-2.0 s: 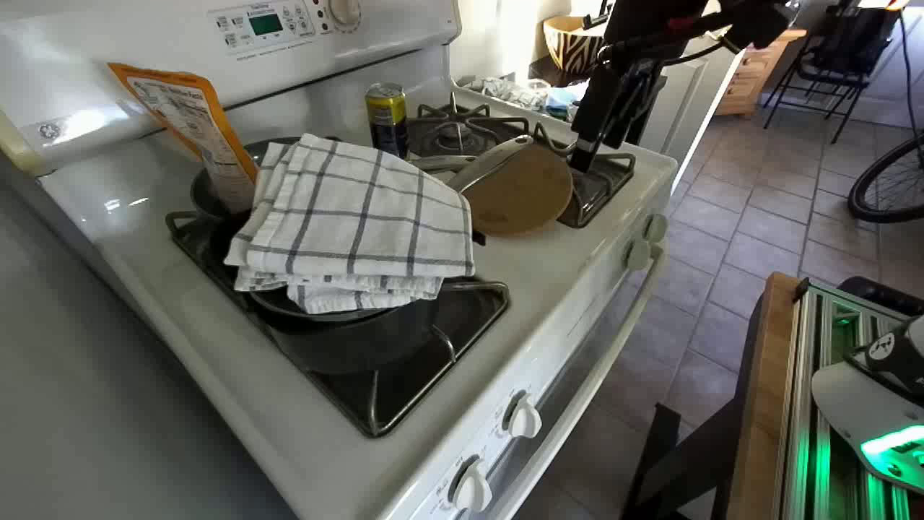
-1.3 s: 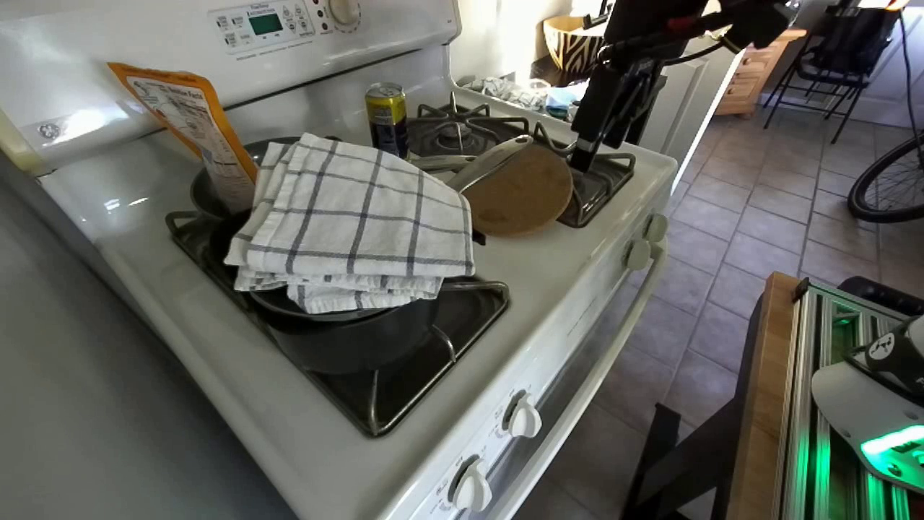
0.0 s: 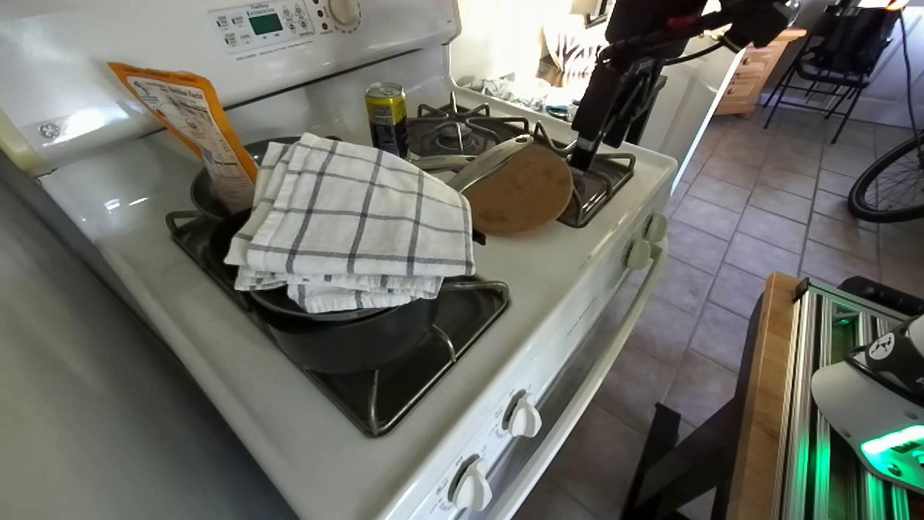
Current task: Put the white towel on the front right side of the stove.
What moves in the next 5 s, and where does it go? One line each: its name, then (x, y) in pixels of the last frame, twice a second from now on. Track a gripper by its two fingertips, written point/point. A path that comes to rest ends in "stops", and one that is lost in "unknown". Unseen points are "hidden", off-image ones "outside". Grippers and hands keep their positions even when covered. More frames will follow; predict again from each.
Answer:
gripper: (610, 145)/(581, 167) (609, 63)/(584, 68) (598, 12)/(588, 11) (596, 13)/(586, 13) (554, 35)/(552, 38) (510, 58)/(528, 58) (481, 86)/(518, 78) (455, 99)/(485, 94) (411, 139)/(426, 143) (403, 172)/(413, 180) (399, 186)/(403, 189)

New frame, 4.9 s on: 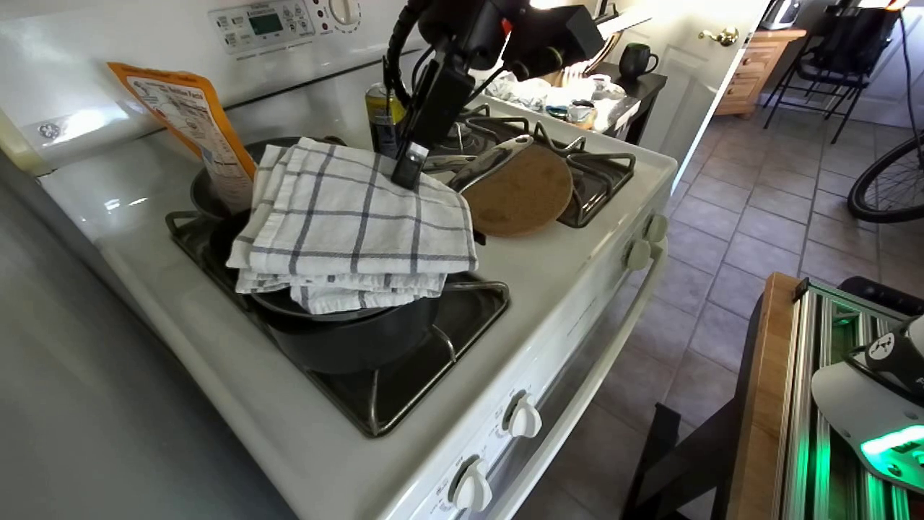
white checked towel: (352, 227) (351, 224) (463, 165) (584, 101) (675, 56) (682, 58) (682, 79) (676, 109) (637, 134) (608, 149) (591, 149)
gripper: (400, 185)/(404, 189) (389, 171)/(391, 172) (428, 37)/(432, 35) outside outside outside (717, 4)/(723, 3) (701, 53)/(706, 51) (651, 84)/(656, 83) (607, 100)/(611, 99) (562, 100)/(566, 100)

